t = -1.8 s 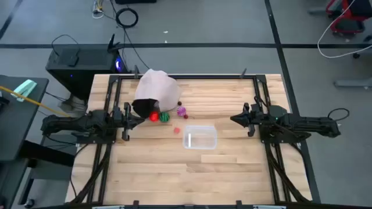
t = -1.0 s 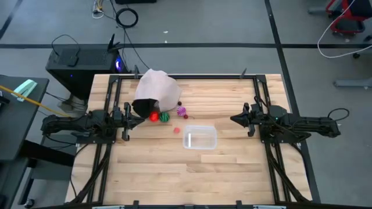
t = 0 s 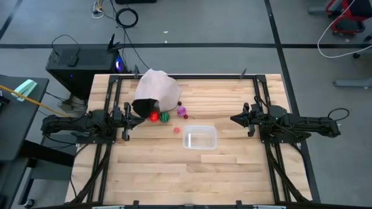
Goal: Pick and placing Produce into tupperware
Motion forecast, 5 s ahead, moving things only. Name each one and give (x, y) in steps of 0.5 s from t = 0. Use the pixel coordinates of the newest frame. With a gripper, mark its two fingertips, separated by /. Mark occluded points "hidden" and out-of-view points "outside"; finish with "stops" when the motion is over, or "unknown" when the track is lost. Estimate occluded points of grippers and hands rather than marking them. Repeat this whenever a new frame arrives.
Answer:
robot's left gripper: (145, 119)/(145, 120) (145, 119)/(145, 120) (145, 119)/(145, 121) (145, 119)/(145, 120) (145, 120)/(145, 120) (145, 118)/(145, 118) (140, 105)/(140, 105) (122, 88)/(122, 89) (124, 67)/(124, 68) (146, 66)/(146, 67) (153, 69)/(154, 70)
robot's right gripper: (230, 118)/(230, 117) (230, 118)/(230, 117) (230, 118)/(230, 117) (230, 118)/(230, 117) (230, 118)/(230, 117) (230, 117)/(230, 117) (236, 99)/(236, 99) (245, 89)/(245, 89) (243, 71)/(243, 71) (221, 70)/(222, 70) (217, 75)/(217, 74)

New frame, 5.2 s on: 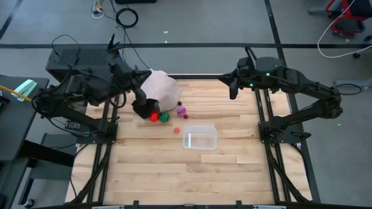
robot's left gripper: (151, 71)/(152, 71) (148, 75)/(150, 76) (143, 85)/(147, 89) (139, 92)/(144, 97) (135, 92)/(141, 96) stops
robot's right gripper: (217, 77)/(217, 77) (206, 85)/(207, 85) (197, 94)/(200, 89) (195, 96)/(199, 90) (186, 109)/(189, 103) (174, 108)/(176, 99) (179, 107)/(181, 98) (179, 110)/(181, 102) (180, 114)/(181, 106) stops

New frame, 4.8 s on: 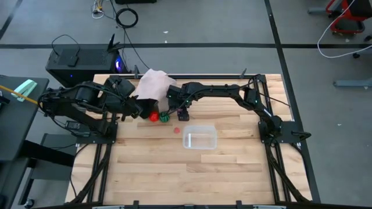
purple spiky ball: (181, 111) (181, 111) (182, 111) (182, 111) (184, 110) (187, 108) (193, 115) (201, 129) (204, 136) (204, 137) (205, 140)
robot's right gripper: (180, 115)/(180, 105) (180, 115)/(180, 106) (183, 118)/(183, 109) (182, 117)/(182, 109) (183, 115)/(183, 106) (185, 109)/(186, 100) (194, 121)/(193, 111) (203, 136)/(201, 126) (208, 143)/(206, 134) stops

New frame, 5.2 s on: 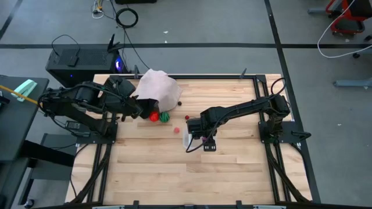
robot's right gripper: (207, 144)/(207, 134) (208, 144)/(207, 134) (208, 145)/(208, 134) (207, 143)/(207, 131) (196, 120)/(197, 108) (191, 117)/(193, 107) (190, 116)/(191, 107) (190, 119)/(190, 111) (194, 121)/(194, 113) stops

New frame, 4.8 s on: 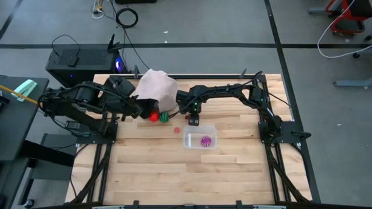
red cherry with stem: (187, 117) (187, 116) (188, 114) hidden hidden hidden hidden hidden hidden (194, 135) (194, 135)
robot's right gripper: (193, 120)/(193, 115) (192, 117)/(192, 117) (192, 117)/(192, 117) (199, 113)/(199, 113) (211, 134)/(211, 134) (214, 135)/(214, 135) (214, 129)/(215, 129) (213, 130)/(215, 125) (187, 102)/(190, 97) (198, 102)/(202, 98) (197, 105)/(200, 101)

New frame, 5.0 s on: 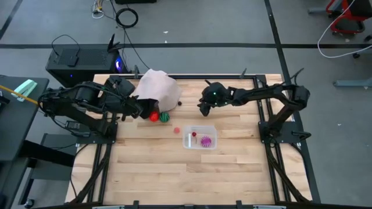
small dark berry: (180, 103) (180, 103) (180, 103) (180, 103) (180, 103) hidden hidden hidden hidden (198, 120) (198, 120)
robot's right gripper: (197, 105)/(200, 101) (192, 106)/(196, 98) (189, 105)/(193, 97) (184, 105)/(188, 98) (176, 109)/(179, 101) (178, 110)/(181, 102) (181, 105)/(185, 97) (194, 104)/(198, 97) (200, 110)/(206, 106) (199, 115)/(206, 113) (192, 115)/(198, 113)

